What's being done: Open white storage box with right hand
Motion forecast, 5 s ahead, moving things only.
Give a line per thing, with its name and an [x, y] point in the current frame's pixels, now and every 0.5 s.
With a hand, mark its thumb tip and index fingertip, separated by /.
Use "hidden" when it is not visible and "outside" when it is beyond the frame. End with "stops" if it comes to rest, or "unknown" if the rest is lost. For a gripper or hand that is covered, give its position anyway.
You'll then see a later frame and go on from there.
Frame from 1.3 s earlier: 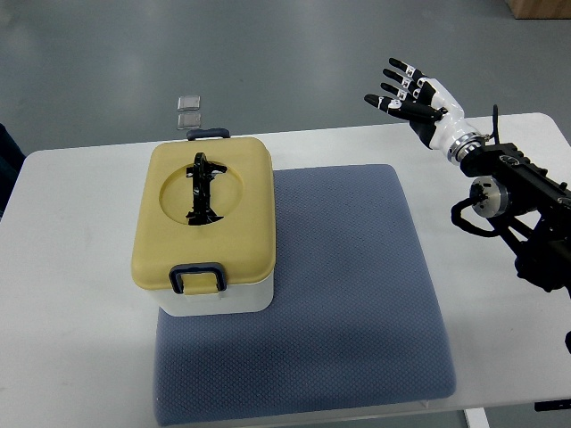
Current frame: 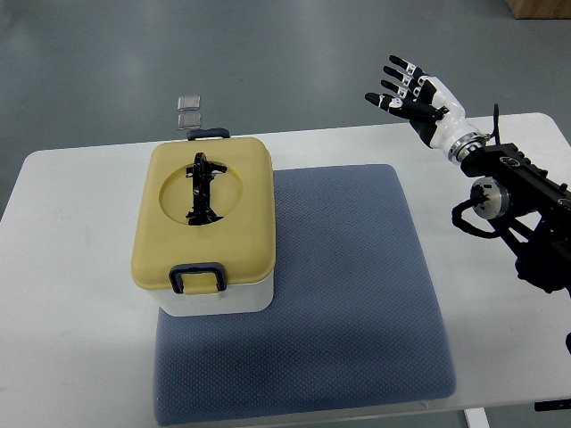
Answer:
yellow lid with black handle: [204, 212] [204, 212] [204, 212] [204, 212] [204, 212] [204, 212] [204, 212] [204, 212] [204, 212] [201, 209] [204, 182]
white and black robot hand: [366, 96]/[390, 58] [375, 81]/[400, 35] [372, 72]/[391, 13] [319, 93]/[303, 13] [273, 131]/[216, 58] [246, 165]/[163, 118] [234, 188]/[148, 165] [230, 199]/[164, 192] [216, 191]/[188, 196] [210, 183]/[189, 190] [225, 143]/[199, 148]

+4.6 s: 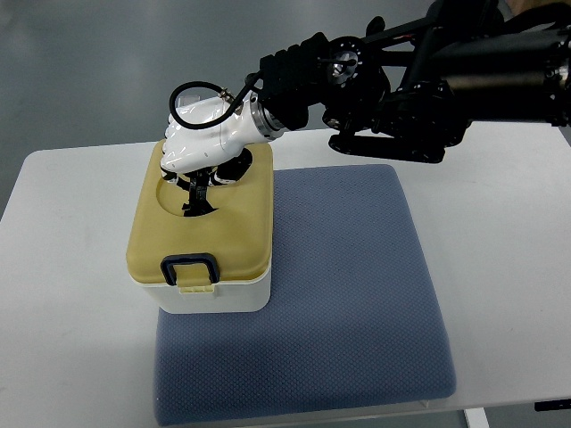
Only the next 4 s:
yellow lid with black handle: [201, 208] [205, 176] [265, 140] [334, 156] [344, 207] [343, 238] [343, 243] stops
white and black robot hand: [210, 181]/[188, 188] [229, 134]/[202, 138] [298, 97]/[272, 99] [365, 119]/[342, 120] [375, 174]/[352, 176] [358, 218]/[320, 206] [345, 177]/[298, 136] [337, 98]/[317, 47] [335, 35]/[362, 0]

